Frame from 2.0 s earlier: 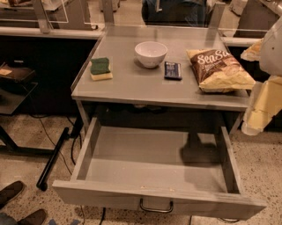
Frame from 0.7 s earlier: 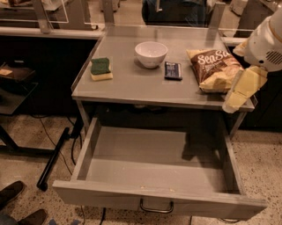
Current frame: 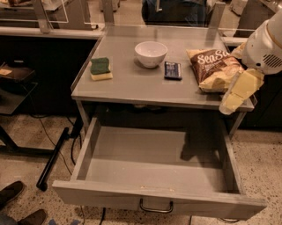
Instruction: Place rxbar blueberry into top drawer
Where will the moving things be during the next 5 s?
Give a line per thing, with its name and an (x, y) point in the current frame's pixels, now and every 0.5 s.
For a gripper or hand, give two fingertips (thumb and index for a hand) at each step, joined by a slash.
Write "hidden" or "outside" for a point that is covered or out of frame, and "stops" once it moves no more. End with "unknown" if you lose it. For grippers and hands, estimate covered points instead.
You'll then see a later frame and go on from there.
robot gripper: (225, 111)/(232, 54) (205, 97)/(213, 44) (191, 87)/(199, 38) (182, 80)/(189, 33) (172, 73)/(178, 29) (173, 75)/(180, 32) (174, 78)/(182, 39) (169, 81)/(178, 44) (168, 82)/(176, 46) (171, 83)/(177, 52) (172, 81)/(176, 56)
human hand: outside outside outside outside (2, 160)/(0, 162) (16, 153)/(7, 154) outside outside (7, 163)/(0, 165) outside outside

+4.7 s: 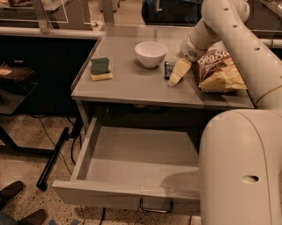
dark blue RXBAR blueberry bar: (173, 71) (174, 69) (174, 67) (174, 66) (174, 66) (178, 65) (183, 66) (184, 68) (182, 70) (178, 75) (178, 80)
robot gripper: (172, 84)/(178, 54) (172, 79)/(176, 57) (172, 75)/(174, 60) (172, 72)/(173, 61) (172, 71)/(174, 61) (175, 69)/(177, 60) (179, 67)/(180, 61) (180, 67)/(181, 62) (178, 69)/(180, 64) (174, 73)/(176, 68) (175, 77)/(176, 72)

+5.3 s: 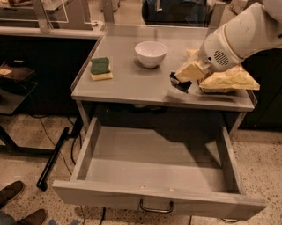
dark blue RXBAR blueberry bar: (181, 82) (180, 92) (179, 101) (179, 110) (181, 118) (177, 129) (175, 134) (174, 141) (167, 155) (161, 159) (158, 162)
robot gripper: (178, 79)/(179, 73) (177, 88)/(178, 83) (176, 98)/(177, 92) (176, 107)/(177, 101) (178, 115)/(179, 109) (175, 125)/(176, 119) (174, 129)/(175, 124) (173, 136)/(174, 131) (167, 149)/(168, 144) (160, 154)/(161, 149) (158, 158)/(159, 153)

